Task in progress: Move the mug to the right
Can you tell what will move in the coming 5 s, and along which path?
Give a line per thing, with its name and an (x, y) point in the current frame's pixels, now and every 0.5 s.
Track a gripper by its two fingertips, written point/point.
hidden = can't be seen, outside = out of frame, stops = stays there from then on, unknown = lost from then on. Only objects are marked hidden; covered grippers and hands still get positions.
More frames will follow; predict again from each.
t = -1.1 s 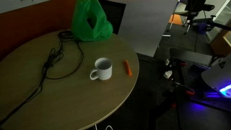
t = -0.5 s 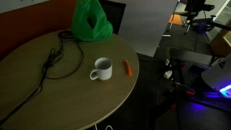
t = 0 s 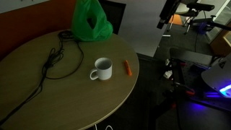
white mug: (102, 69) (102, 69) (102, 69) (102, 69) (102, 68) (101, 61) (108, 46) (112, 50) stops
gripper: (164, 24)/(158, 28) (137, 42)/(126, 47) (119, 52)/(107, 56) (112, 61)/(104, 65) (109, 64)/(108, 65) (110, 57)/(108, 58) (116, 44)/(115, 44) (120, 47)/(118, 47) (121, 43)/(115, 44) (129, 30)/(118, 33) (143, 20)/(133, 26)

